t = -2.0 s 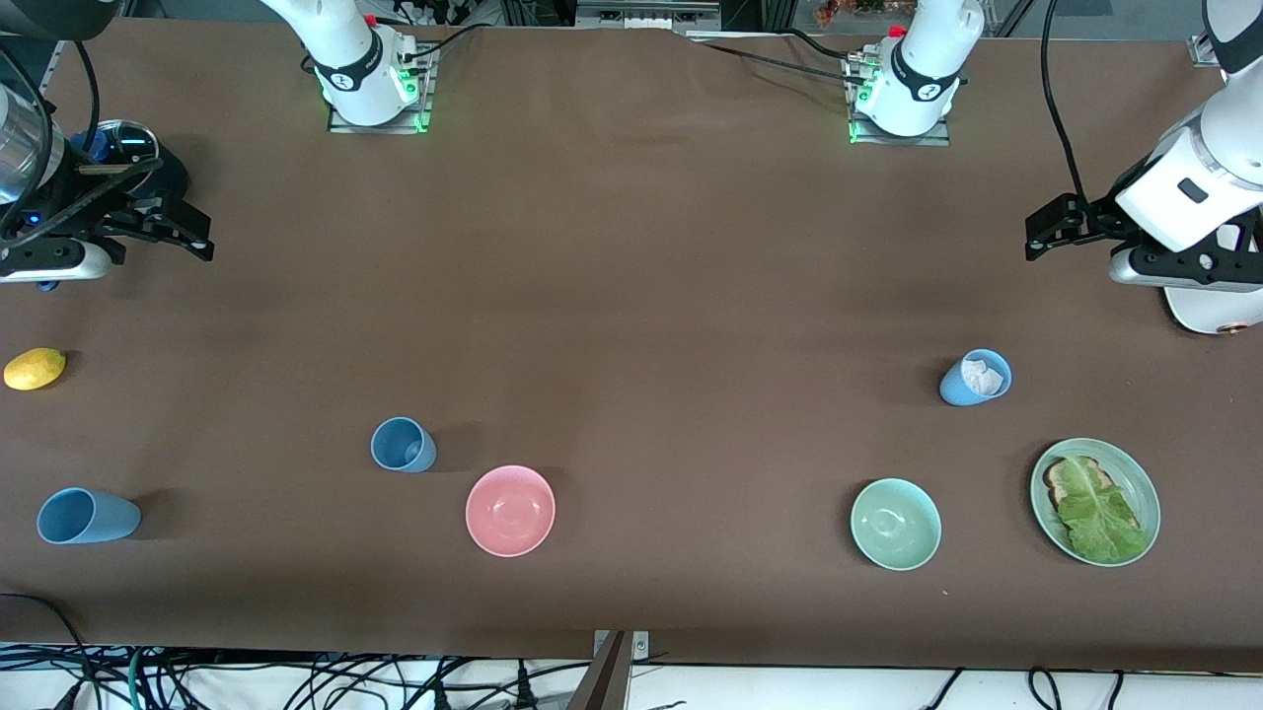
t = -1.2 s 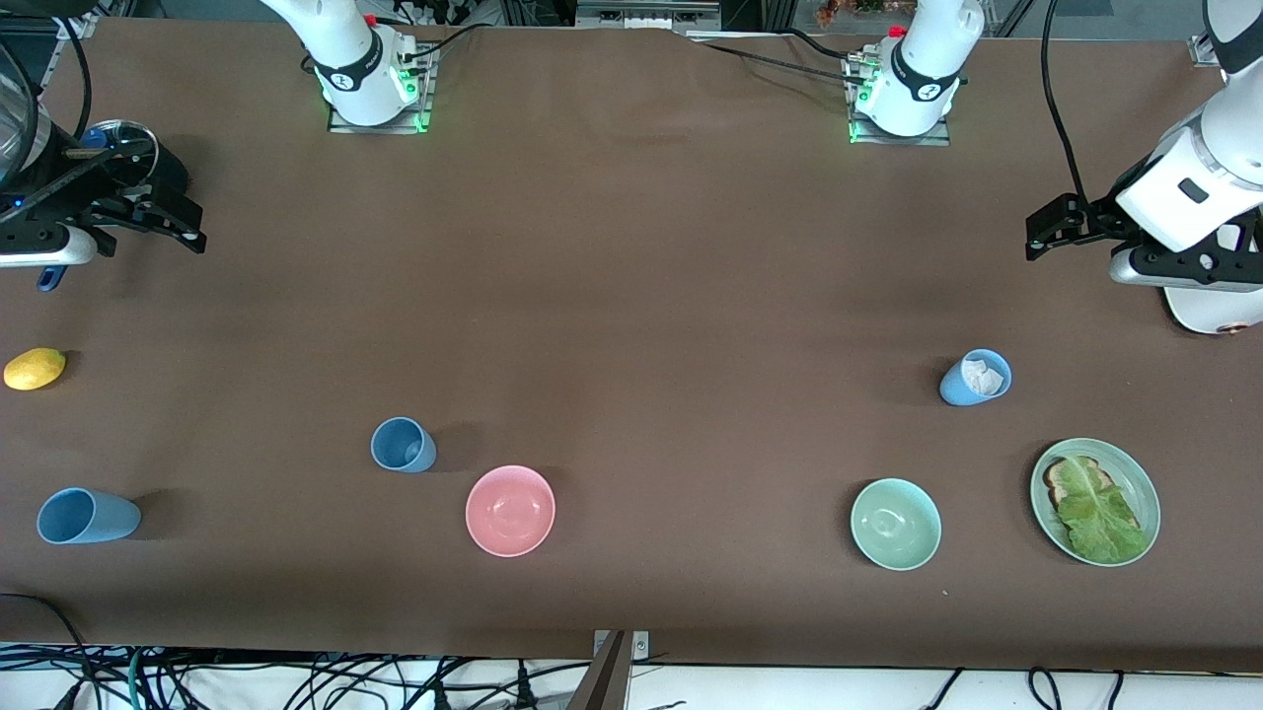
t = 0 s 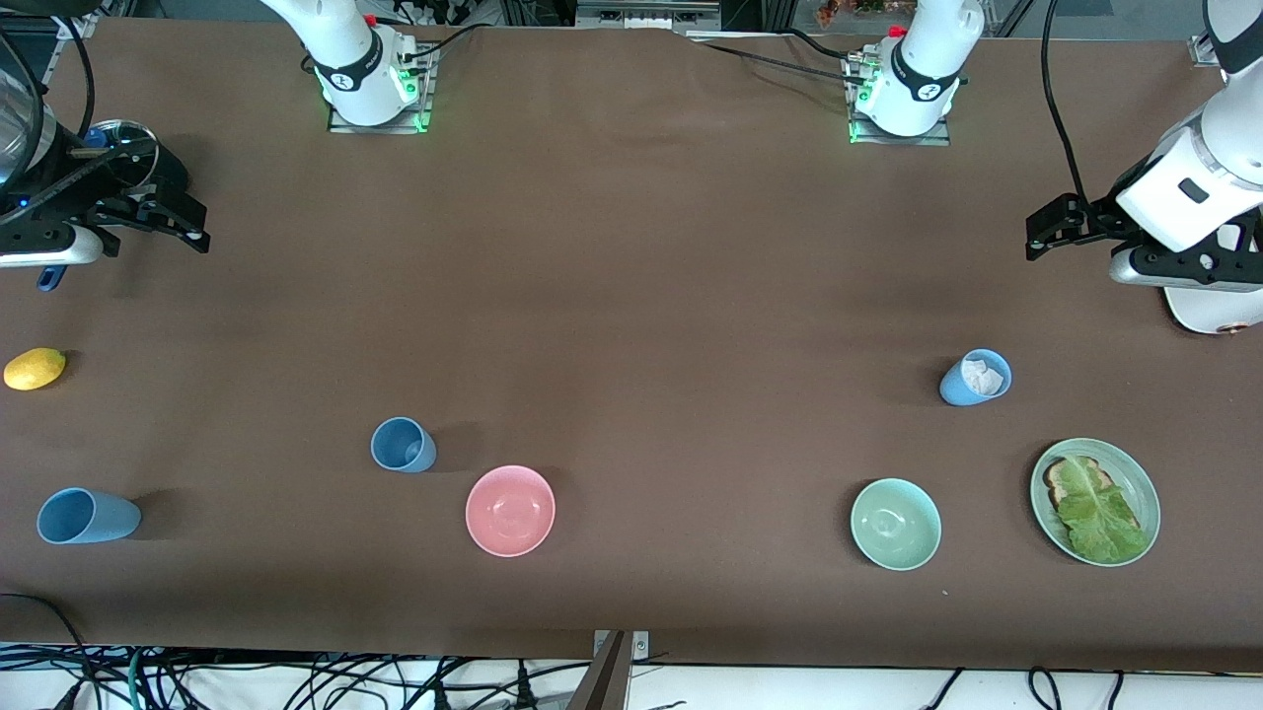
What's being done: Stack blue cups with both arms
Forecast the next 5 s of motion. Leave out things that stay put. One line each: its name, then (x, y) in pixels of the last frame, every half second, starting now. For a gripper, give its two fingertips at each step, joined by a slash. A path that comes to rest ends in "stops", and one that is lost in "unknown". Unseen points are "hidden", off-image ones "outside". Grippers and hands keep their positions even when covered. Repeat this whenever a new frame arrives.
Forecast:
blue cup with crumpled white paper: (975, 377) (975, 377) (975, 377) (975, 377) (975, 377) (975, 377) (975, 377) (975, 377) (975, 375) (934, 363) (820, 339)
robot's left gripper: (1032, 252)/(1111, 258) (1032, 252)/(1111, 258) (1032, 252)/(1111, 258) (1032, 252)/(1111, 258) (1033, 257)/(1110, 262) (1055, 302)/(1124, 299) (1025, 356)/(1087, 357) (983, 367)/(1039, 370) (985, 366)/(1007, 368) (999, 375)/(1003, 375) (895, 353)/(899, 353)
robot's right gripper: (120, 249)/(203, 246) (121, 249)/(203, 246) (121, 249)/(203, 246) (121, 249)/(203, 246) (121, 249)/(203, 246) (121, 249)/(203, 246) (122, 250)/(204, 247) (128, 258)/(209, 255) (141, 261)/(221, 256) stops

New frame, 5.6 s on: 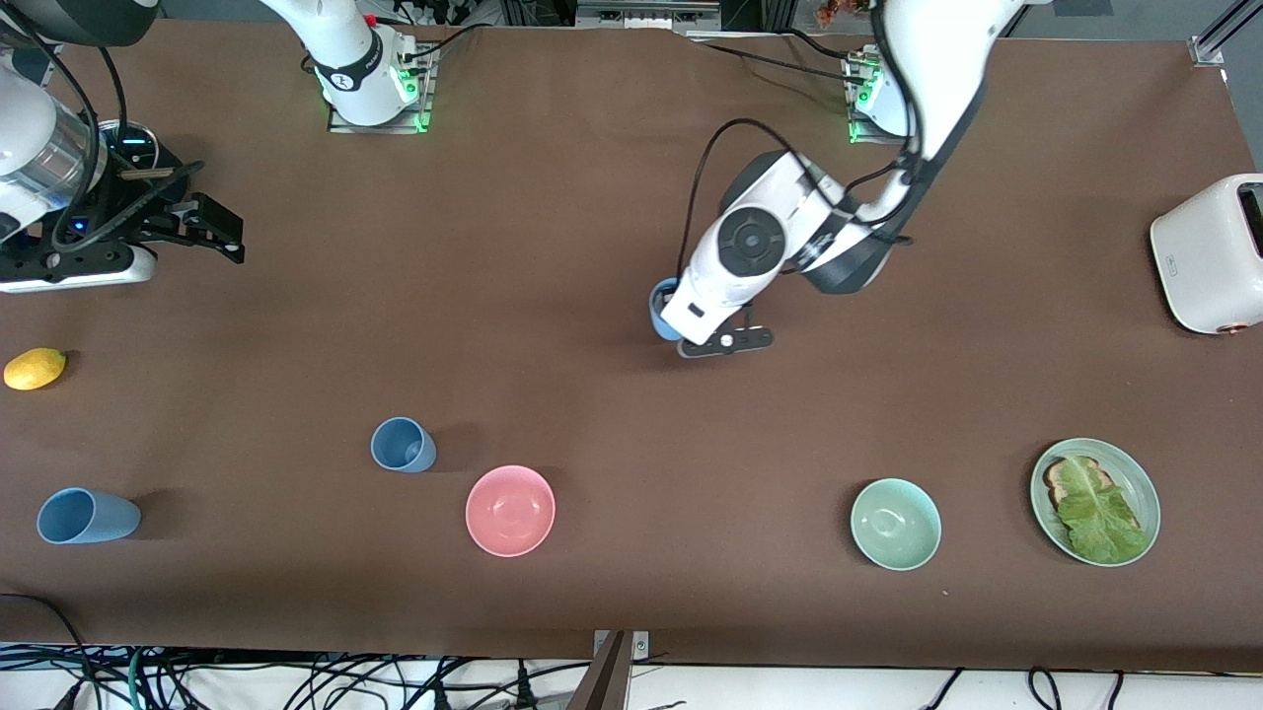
blue cup with crumpled white paper: (673, 310) (649, 323) stops
empty blue cup: (403, 444) (403, 444) (403, 444) (403, 444) (403, 444) (403, 444) (415, 438) (430, 432) (445, 426) (515, 381) (589, 334)
robot's left gripper: (694, 304)/(697, 304) (664, 322)/(674, 321) (654, 311)/(702, 305) (762, 293)/(827, 289) (940, 275)/(1011, 282) (998, 263)/(1076, 270) (1010, 258)/(1087, 264) stops
robot's right gripper: (158, 264)/(238, 257) (196, 310)/(271, 302) (244, 389)/(315, 379) (305, 448)/(368, 438) (316, 449)/(374, 441) (330, 447)/(380, 440) (351, 452)/(383, 448) (376, 451)/(380, 450) (413, 431)/(416, 430) (526, 355)/(529, 354) (615, 289)/(618, 289)

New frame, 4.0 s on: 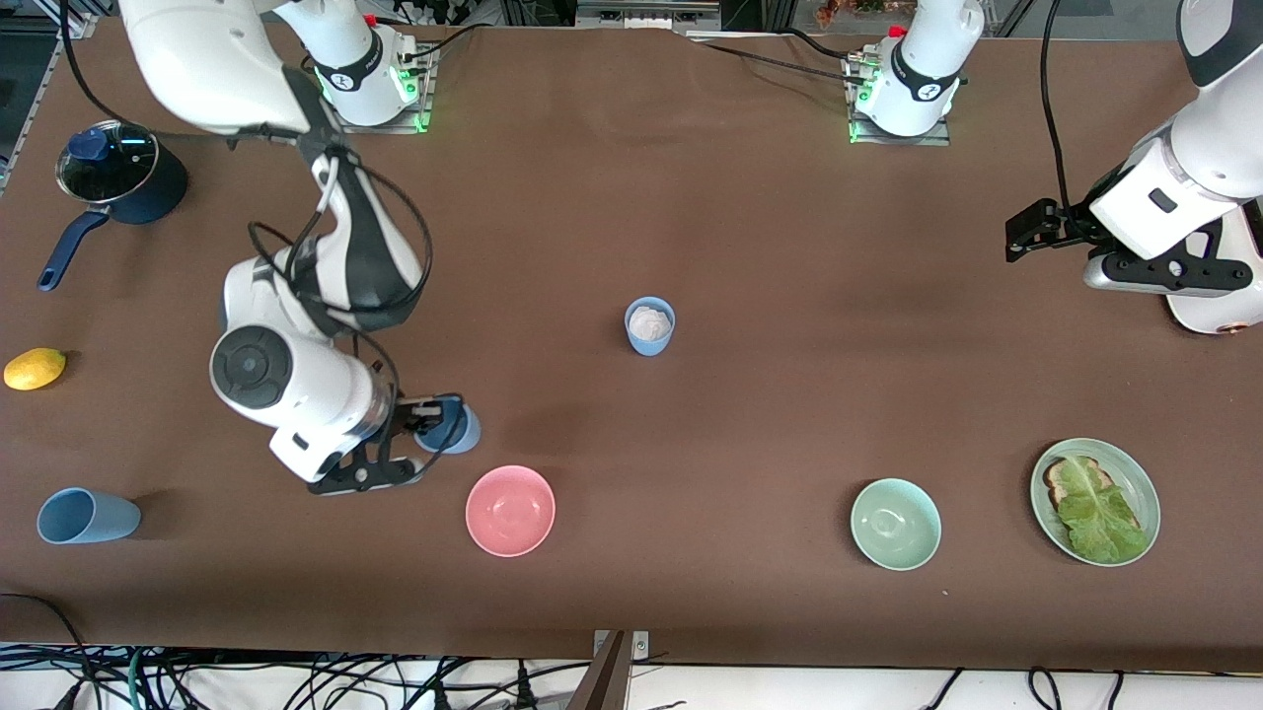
empty blue cup: (446, 426) (520, 379) (593, 331) (652, 294) (653, 297) (653, 303) (651, 310) stops
robot's right gripper: (417, 427)/(420, 427) (535, 349)/(538, 349) (616, 288)/(619, 288) (619, 290)/(622, 290) (624, 290)/(626, 290) (624, 295)/(626, 295) (621, 302)/(625, 303) (600, 304)/(641, 310) (546, 332)/(608, 339) (421, 346)/(491, 344) (252, 320)/(327, 308)

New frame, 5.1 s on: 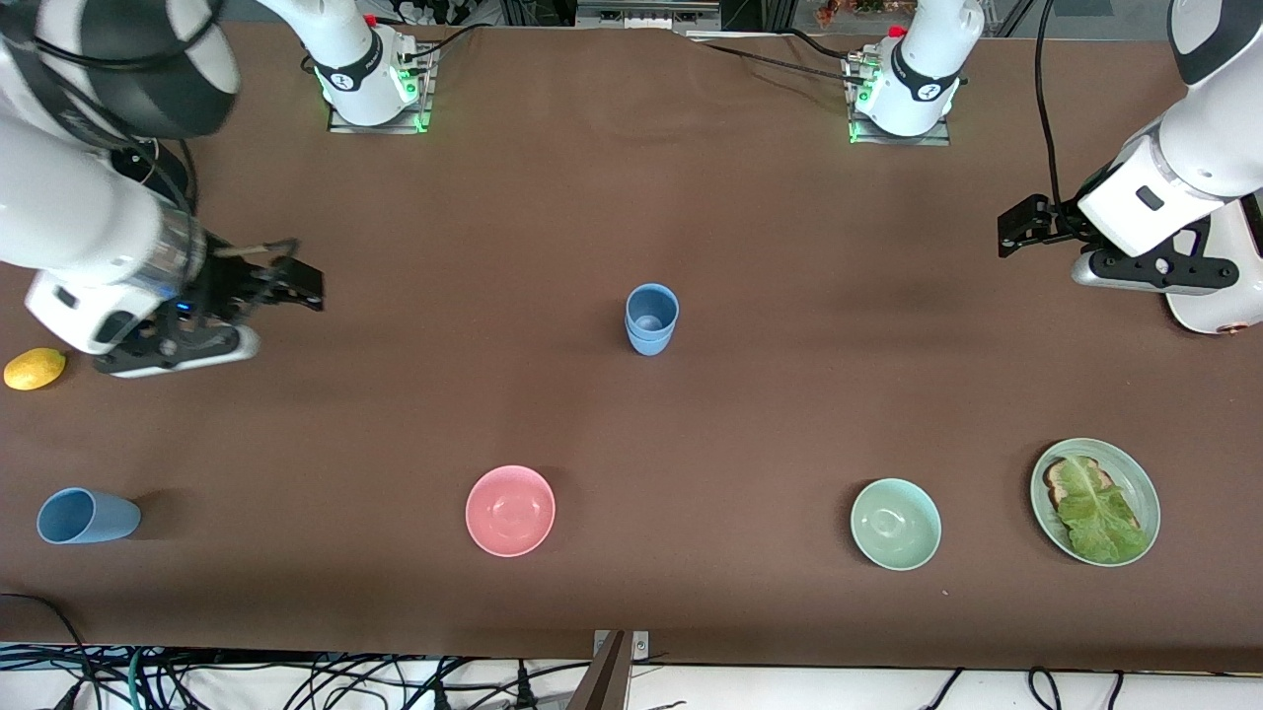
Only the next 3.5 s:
robot's right gripper: (237, 313)/(313, 302) (154, 237)/(230, 230) (148, 236)/(226, 228) (138, 238)/(218, 231) stops

